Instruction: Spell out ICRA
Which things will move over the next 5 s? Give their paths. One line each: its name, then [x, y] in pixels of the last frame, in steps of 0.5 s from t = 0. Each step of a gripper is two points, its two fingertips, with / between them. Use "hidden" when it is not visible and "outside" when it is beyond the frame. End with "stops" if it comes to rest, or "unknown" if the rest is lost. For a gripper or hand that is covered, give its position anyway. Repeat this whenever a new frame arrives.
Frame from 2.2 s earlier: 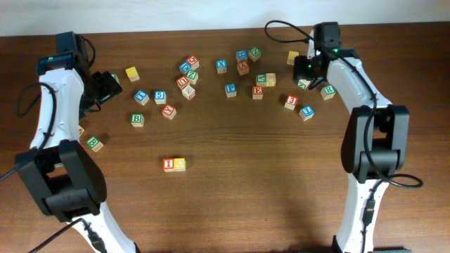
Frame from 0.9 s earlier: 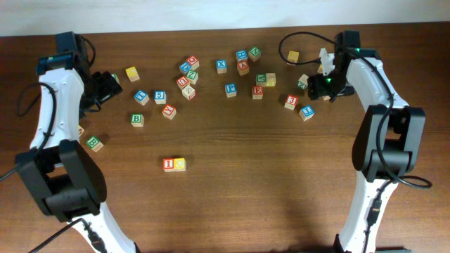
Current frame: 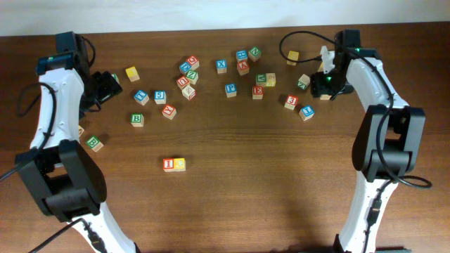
green R block: [326, 93] [326, 93] hidden hidden [247, 144] hidden hidden hidden [203, 161] stops
robot's right gripper: [313, 92]/[332, 90] [322, 91]/[329, 91] [325, 86]/[331, 86] [308, 87]/[314, 87] [248, 131]/[254, 130] [213, 158]/[220, 156] [205, 159]/[213, 157] [199, 158]/[212, 155] [208, 138]/[236, 135] [223, 154]/[238, 152] [221, 158]/[237, 156]

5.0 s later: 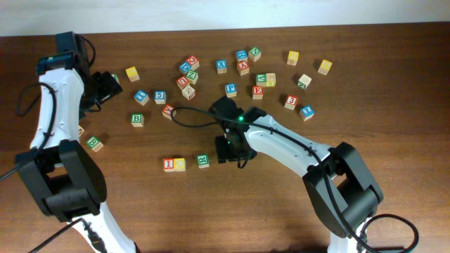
robot's right gripper: [221, 158]/[237, 156] [222, 134]/[223, 134] [219, 129]/[219, 129] [223, 135]/[223, 135] [220, 130]/[220, 130] [221, 136]/[221, 136] [213, 137]/[213, 137] [205, 144]/[205, 144] [202, 147]/[202, 147] [203, 150]/[204, 149] [202, 146]/[202, 146]

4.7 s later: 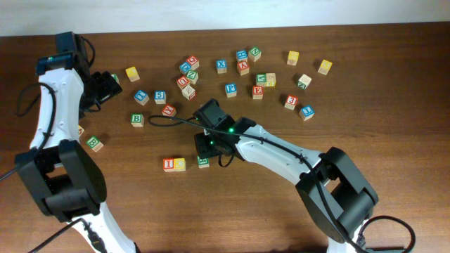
robot's right gripper: [202, 147]/[204, 147] [205, 150]/[205, 150] [212, 158]/[212, 158] [206, 153]/[206, 153] [213, 159]/[214, 159] [211, 167]/[211, 167] [210, 170]/[210, 170] [213, 186]/[214, 186] [201, 180]/[201, 180] [196, 176]/[196, 176] [207, 182]/[208, 182]

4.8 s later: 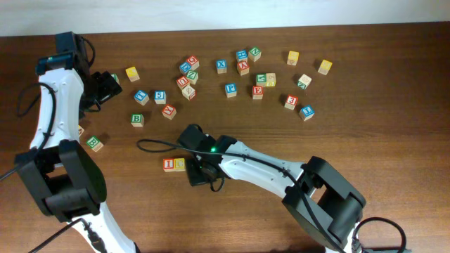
robot's right gripper: [198, 178]/[199, 178] [217, 164]/[217, 164] [206, 166]/[206, 166] [200, 164]/[200, 164] [202, 167]/[202, 167] [197, 164]/[197, 164] [195, 163]/[195, 163] [219, 158]/[220, 158] [232, 146]/[234, 146] [230, 144]/[260, 141] [233, 141]/[263, 138]

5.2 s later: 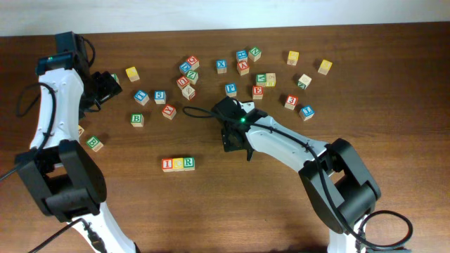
robot's right gripper: [234, 140]/[265, 137] [246, 134]/[278, 135] [261, 108]/[296, 108] [257, 92]/[293, 90] [251, 47]/[287, 44] [251, 28]/[251, 28] [237, 40]/[237, 40] [233, 56]/[246, 53] [221, 63]/[237, 59] [228, 64]/[246, 59] [234, 69]/[252, 65]

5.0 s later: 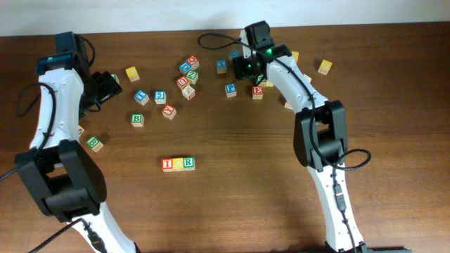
robot's right gripper: [234, 69]/[252, 65] [240, 68]/[248, 66] [245, 59]/[247, 59] [257, 86]/[258, 85] [233, 140]/[234, 139] [211, 155]/[213, 154] [211, 153]/[213, 152] [211, 150]/[213, 149] [211, 152]/[215, 150] [209, 155]/[219, 151] [208, 158]/[216, 156]

